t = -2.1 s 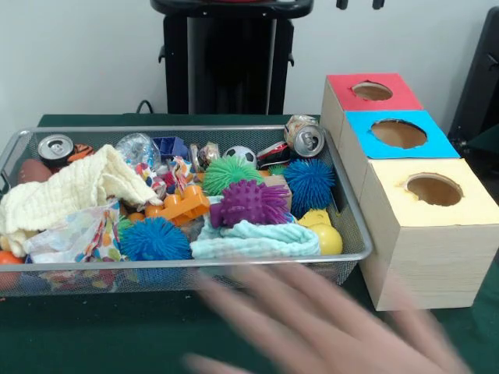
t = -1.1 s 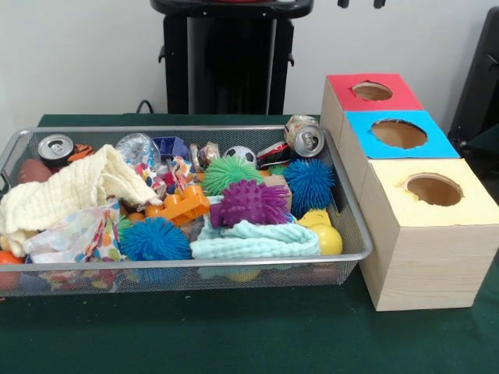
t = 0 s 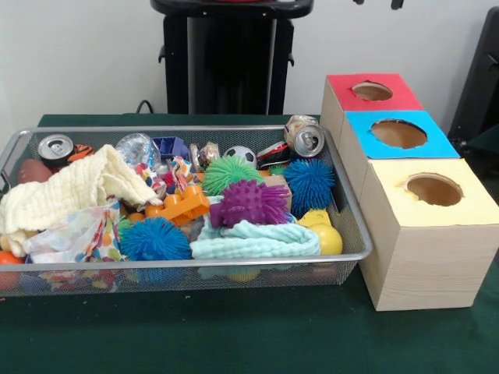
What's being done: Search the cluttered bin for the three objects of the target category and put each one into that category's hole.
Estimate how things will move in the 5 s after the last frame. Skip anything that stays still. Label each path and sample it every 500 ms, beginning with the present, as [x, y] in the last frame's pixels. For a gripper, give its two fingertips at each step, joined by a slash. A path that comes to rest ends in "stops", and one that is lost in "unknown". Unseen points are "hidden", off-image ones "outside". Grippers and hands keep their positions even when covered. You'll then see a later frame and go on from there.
crushed clear plastic bottle: hidden hidden hidden hidden hidden [59, 302] [222, 224] [207, 244] stops
gripper: [388, 9]/[361, 5] [381, 18]/[353, 15] [374, 26]/[345, 22] [364, 29]/[336, 25] [364, 28]/[337, 24] [361, 27]/[334, 24] [360, 28]/[334, 25] [363, 32]/[336, 29] [364, 36]/[337, 33] stops

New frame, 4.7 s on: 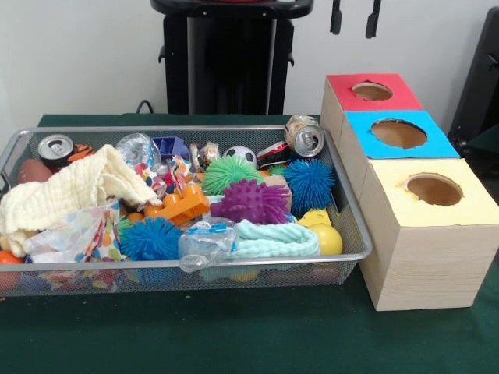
gripper: [363, 37]/[337, 34] [361, 37]/[336, 35] [362, 37]/[336, 34] [364, 37]/[339, 35] [365, 37]/[339, 35] [363, 38]/[338, 35] [365, 38]/[340, 36] [366, 38]/[341, 36] [366, 38]/[341, 36] [366, 39]/[341, 36] [367, 46]/[341, 44]

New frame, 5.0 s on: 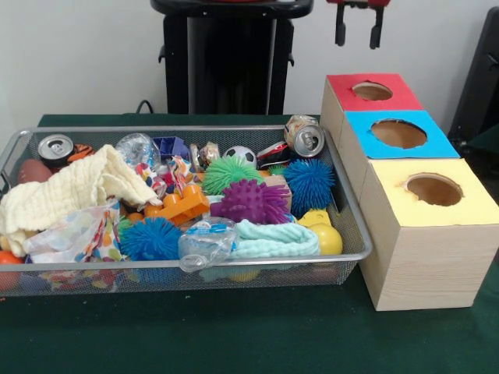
gripper: [367, 46]/[341, 44] [375, 57]/[351, 55] [377, 17]/[355, 17] outside [403, 14]/[379, 13] [408, 13]/[384, 13] outside outside [380, 2]/outside [367, 22]/[341, 20] [369, 24]/[343, 22]

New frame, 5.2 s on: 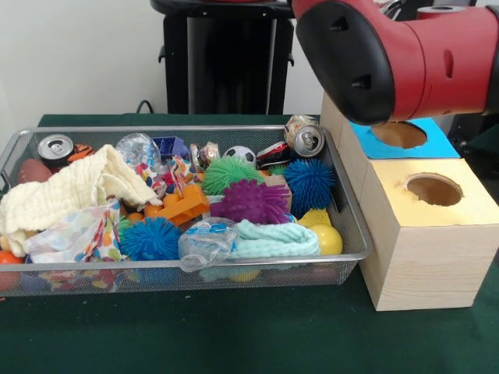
gripper: [370, 27]/[344, 25] [378, 31]/[352, 29] outside outside outside outside outside outside outside outside outside

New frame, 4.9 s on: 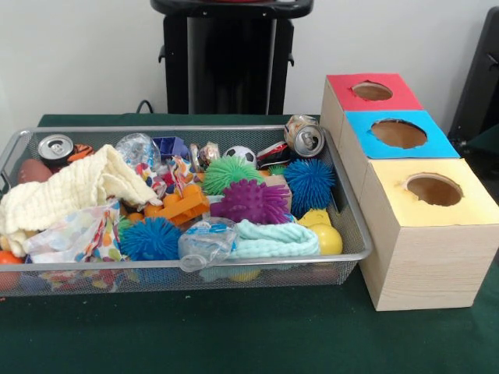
gripper: outside outside outside [314, 6]/[285, 5] [304, 19]/[277, 19] [309, 12]/[283, 13] [309, 4]/[283, 5] [303, 4]/[277, 4] [300, 11]/[275, 11] [306, 20]/[281, 19] [309, 20]/[284, 19]

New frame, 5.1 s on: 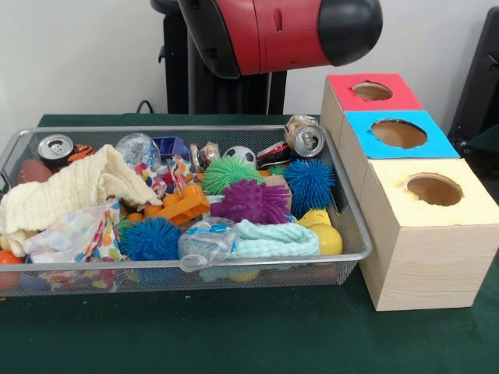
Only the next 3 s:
gripper: [309, 20]/[284, 19] [305, 20]/[280, 19] [300, 31]/[275, 29] stops

